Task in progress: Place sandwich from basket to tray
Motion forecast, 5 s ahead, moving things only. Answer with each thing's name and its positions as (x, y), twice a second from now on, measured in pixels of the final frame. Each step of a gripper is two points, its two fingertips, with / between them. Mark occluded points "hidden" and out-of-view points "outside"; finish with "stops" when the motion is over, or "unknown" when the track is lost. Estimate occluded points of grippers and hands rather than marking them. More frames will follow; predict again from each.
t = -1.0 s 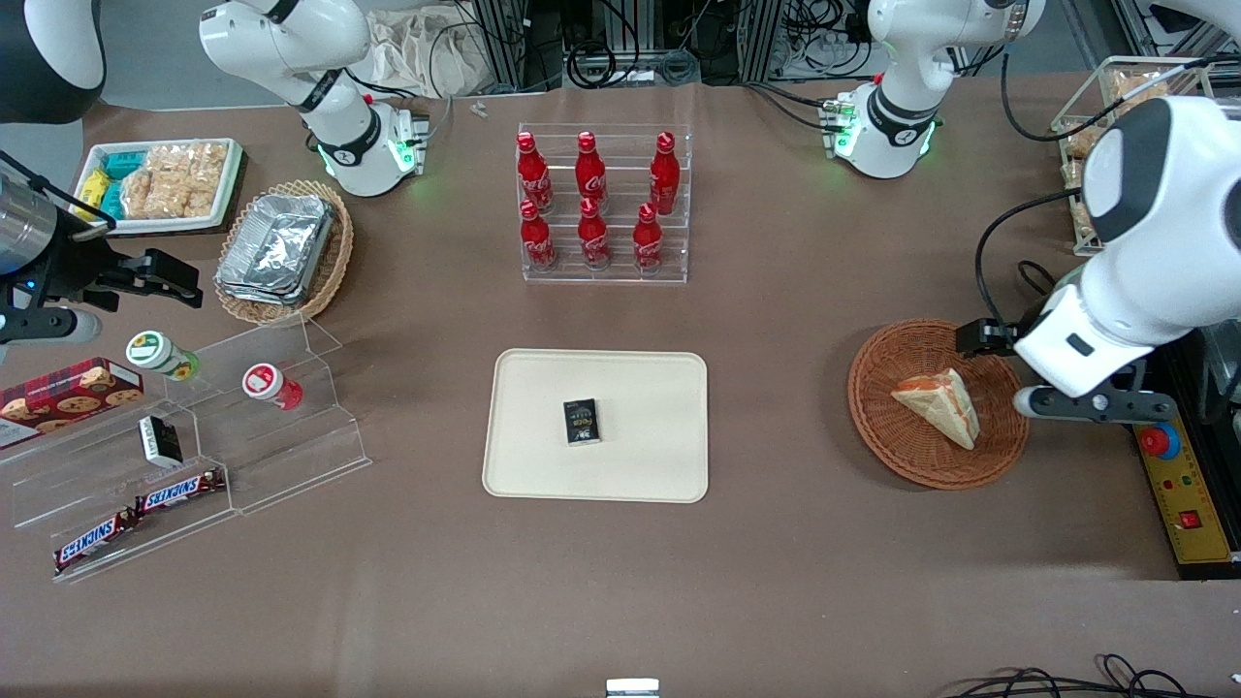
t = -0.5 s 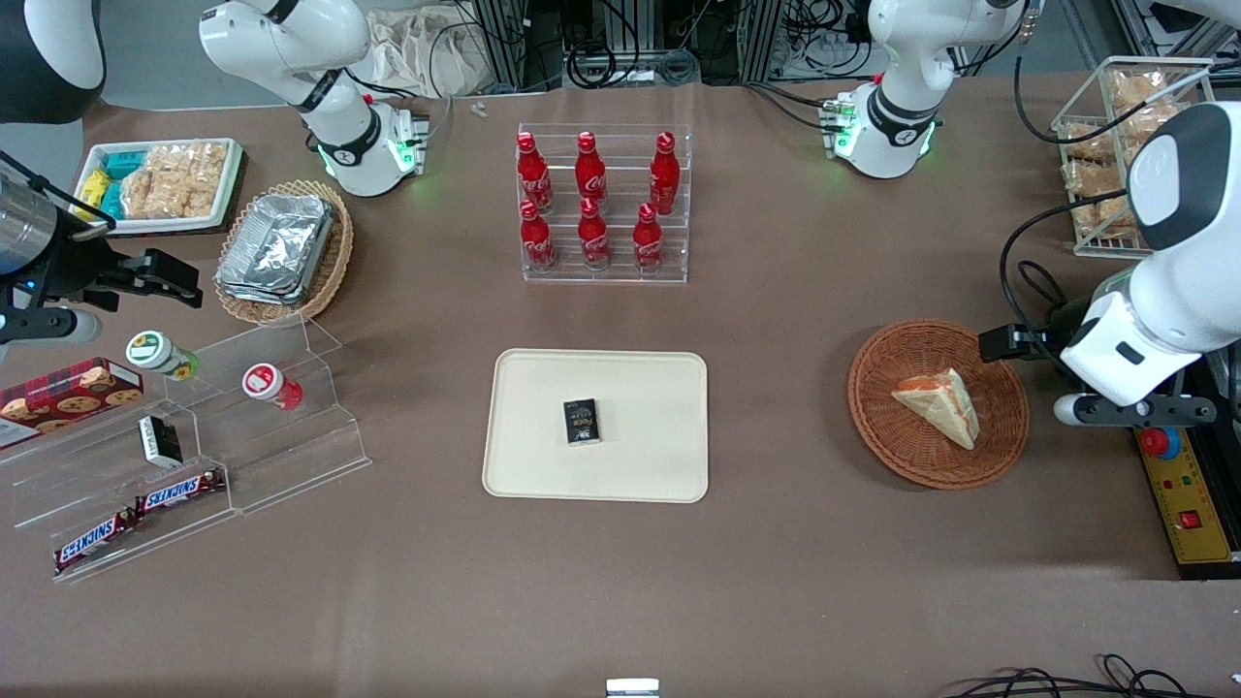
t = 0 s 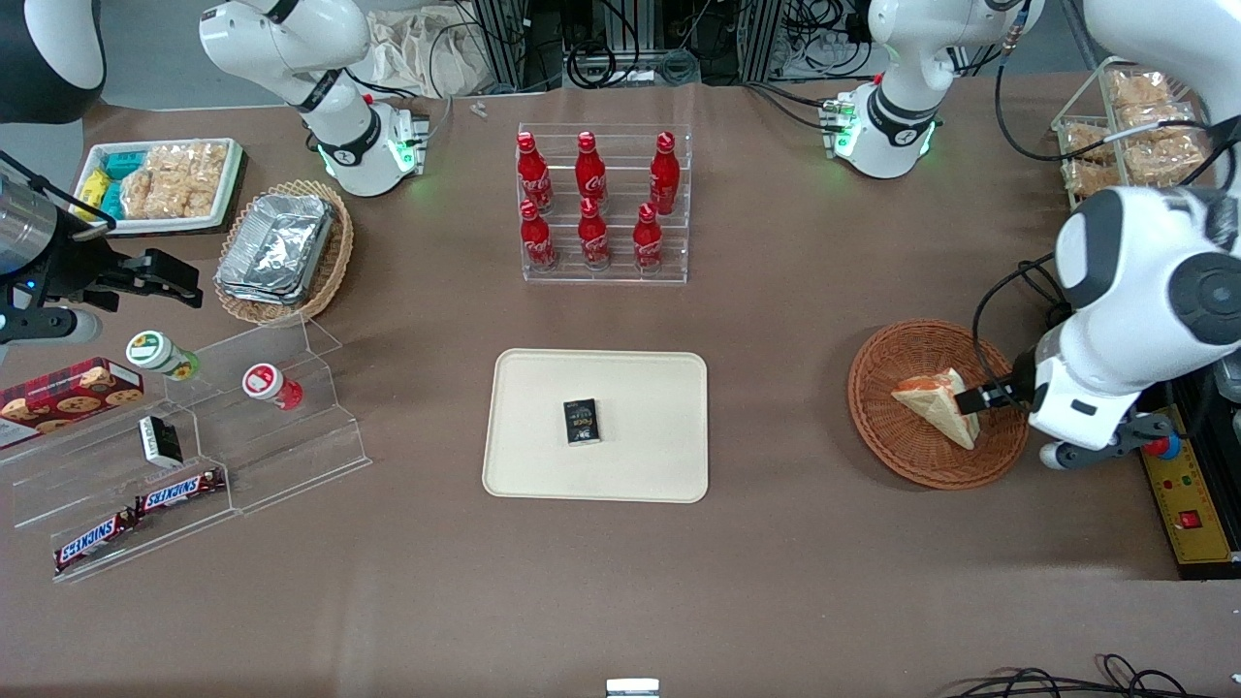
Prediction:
wrapped triangular sandwich: (940, 405) (940, 405) (941, 406) (952, 409) (963, 412) (872, 408) (799, 403) hidden hidden (671, 440) (671, 440)
gripper: (967, 416)/(1027, 393) (949, 426)/(991, 393) (932, 415)/(969, 383) (936, 426)/(955, 403) (970, 424)/(977, 415) (915, 413)/(926, 404) (718, 404)/(730, 401) (672, 430)/(683, 429) (657, 444)/(690, 440) (760, 448)/(820, 428) (918, 392)/(990, 381)

